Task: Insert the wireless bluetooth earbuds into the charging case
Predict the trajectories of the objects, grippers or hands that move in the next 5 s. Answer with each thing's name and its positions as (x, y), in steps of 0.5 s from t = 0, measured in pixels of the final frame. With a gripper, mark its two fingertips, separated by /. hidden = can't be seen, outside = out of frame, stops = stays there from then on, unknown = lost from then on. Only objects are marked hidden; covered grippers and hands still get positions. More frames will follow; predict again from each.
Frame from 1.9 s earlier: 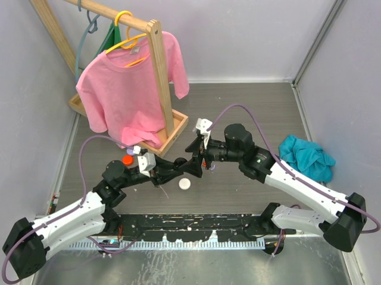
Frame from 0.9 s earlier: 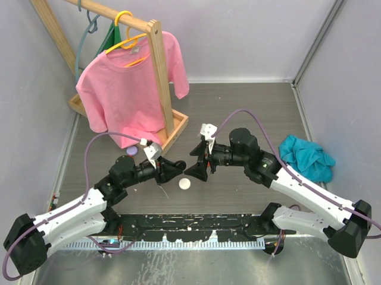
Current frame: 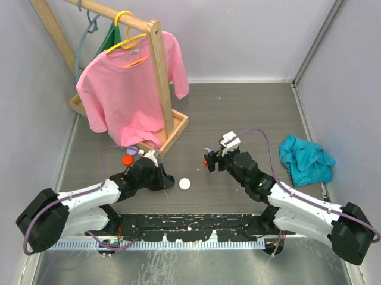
orange round charging case: (127, 160) (127, 160) hidden hidden hidden (127, 162) hidden (158, 155) (170, 156) (177, 160) (180, 165)
robot's left gripper: (169, 184)/(172, 184) (176, 186)/(182, 184) (154, 187)/(169, 182) (124, 178)/(140, 171) (117, 171)/(132, 164) (120, 165)/(131, 159) (129, 169)/(138, 165) (147, 161)/(156, 160) (167, 155)/(175, 162) (176, 155)/(180, 166) (180, 158)/(182, 170)
robot's right gripper: (205, 155)/(221, 147) (210, 153)/(226, 146) (210, 152)/(226, 146) (210, 151)/(227, 145) (210, 151)/(227, 145) (210, 152)/(226, 145) (208, 154)/(224, 146) (199, 156)/(214, 147) (195, 155)/(210, 145) (187, 158)/(200, 148) (181, 161)/(189, 154)

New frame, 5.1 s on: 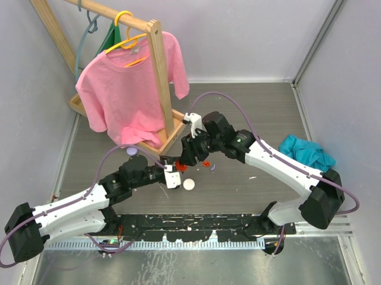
orange round charging case: (181, 166) (182, 169) (186, 159) (190, 150) (190, 145) (189, 144) (187, 145) (187, 148) (186, 156) (186, 161) (186, 160)
robot's left gripper: (181, 159)/(183, 171) (183, 161)/(184, 172) (180, 157)/(183, 174) (174, 151)/(183, 168) (173, 145)/(184, 158) (182, 144)/(187, 152) (185, 145)/(187, 150) (186, 148)/(188, 151) (185, 155)/(186, 159) (186, 160)/(187, 164) (185, 158)/(187, 166)
robot's right gripper: (180, 162)/(187, 156) (181, 166)/(184, 163) (183, 161)/(186, 158) (191, 148)/(194, 145) (191, 144)/(194, 142) (191, 143)/(193, 140) (189, 146)/(190, 142) (190, 149)/(191, 144) (188, 156)/(191, 143) (187, 161)/(188, 153) (187, 160)/(187, 155)

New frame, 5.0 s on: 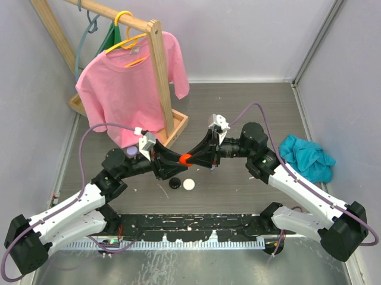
orange round charging case: (186, 160) (185, 158) (184, 158) (183, 162) (183, 166) (180, 165) (178, 162) stops
robot's left gripper: (186, 158)/(188, 166) (187, 155)/(189, 163) (188, 156)/(189, 160) (187, 162)/(188, 167) (186, 167)/(187, 173) (182, 166)/(184, 171) (179, 163)/(181, 168) stops
robot's right gripper: (187, 159)/(187, 154) (185, 157)/(186, 152) (185, 157)/(185, 152) (184, 159)/(185, 151) (184, 156)/(186, 148) (187, 148)/(195, 140) (199, 158)/(208, 153) (201, 161)/(207, 158) (204, 162)/(210, 159) stops

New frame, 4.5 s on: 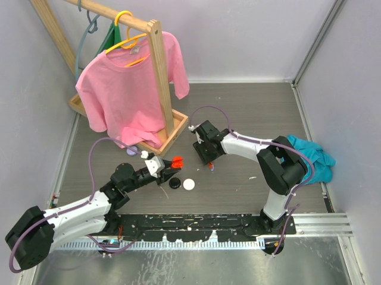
orange round charging case: (177, 162) (177, 162) (177, 163) (177, 162) (175, 161) (173, 160) (173, 159) (172, 160) (171, 160) stops
orange earbud: hidden hidden (208, 162) (208, 160) hidden (181, 152) (175, 159) (174, 160) (173, 160) stops
robot's right gripper: (204, 163)/(211, 158) (206, 161)/(211, 158) (206, 161)/(209, 159) (204, 154)/(207, 152) (187, 147)/(191, 145) (180, 152)/(184, 150) (174, 158)/(176, 155) (175, 159)/(177, 156) (173, 158)/(176, 155) (171, 161)/(173, 158) (171, 162)/(173, 159)

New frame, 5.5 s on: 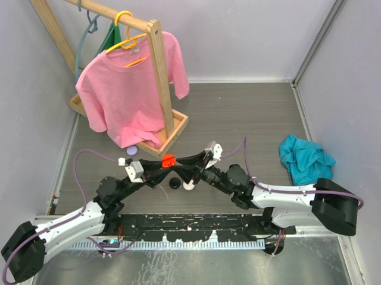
robot's right gripper: (171, 166)/(176, 159) (175, 165)/(184, 154) (174, 166)/(184, 155) (178, 162)/(189, 152) (199, 152)/(211, 148) (206, 165)/(215, 163) (205, 166)/(211, 164) (203, 164)/(209, 162) (206, 167)/(211, 166) (206, 166)/(209, 165) (202, 165)/(205, 163)

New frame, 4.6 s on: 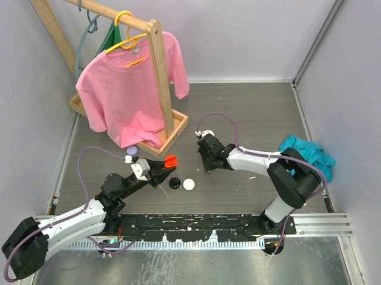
robot's right gripper: (206, 166)/(209, 165) (201, 165)/(204, 163) (201, 167)/(205, 165) (197, 170)/(201, 167) (202, 172)/(208, 168) (204, 171)/(211, 166) (212, 170)/(220, 164) (205, 168)/(213, 163) (203, 169)/(208, 166) (205, 170)/(208, 168) (203, 163)/(206, 161)

